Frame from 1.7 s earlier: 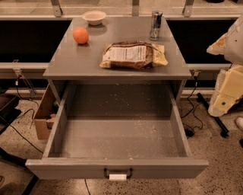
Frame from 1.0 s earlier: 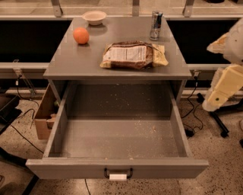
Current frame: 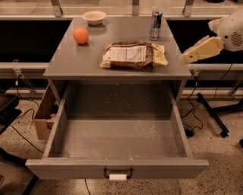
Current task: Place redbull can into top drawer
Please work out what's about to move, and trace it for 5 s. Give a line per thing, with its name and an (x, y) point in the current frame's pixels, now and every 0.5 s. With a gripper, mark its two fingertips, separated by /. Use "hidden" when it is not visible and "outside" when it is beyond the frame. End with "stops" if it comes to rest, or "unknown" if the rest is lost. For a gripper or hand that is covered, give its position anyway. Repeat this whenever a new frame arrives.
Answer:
robot gripper: (181, 61)/(209, 24) (179, 59)/(208, 24) (167, 55)/(195, 26) (153, 47)/(179, 26) (145, 38)/(169, 24) (141, 33)/(165, 20) (139, 29)/(163, 17) (139, 27)/(163, 16) (138, 26)/(162, 16) (144, 24)/(159, 17) (148, 22)/(157, 18)

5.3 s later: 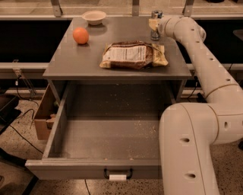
Red Bull can: (156, 25) (157, 22) (168, 12) (184, 5) (202, 6) (214, 19) (215, 32) (206, 40) (198, 47) (184, 61) (163, 83)
robot gripper: (150, 22)/(156, 19) (151, 19)/(157, 16) (160, 8)/(166, 7) (175, 0)/(181, 0) (192, 0)/(198, 0) (204, 17)/(211, 11) (205, 31)/(213, 22) (195, 40)/(205, 31) (188, 47)/(197, 38) (174, 61)/(182, 50) (153, 85)/(159, 73)

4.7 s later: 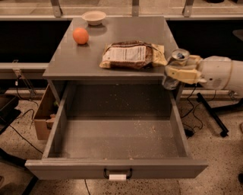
Red Bull can: (175, 69) (156, 90) (143, 104) (132, 113) (122, 122) (122, 123) (121, 124) (123, 131) stops
robot gripper: (166, 70)/(173, 59) (147, 92)/(153, 81) (135, 106)/(139, 94) (125, 115)/(128, 103) (115, 124)/(118, 113) (114, 126)/(118, 113) (114, 128)/(118, 113) (115, 138)/(122, 108) (122, 142)/(129, 102) (128, 142)/(133, 100) (143, 138)/(143, 92)

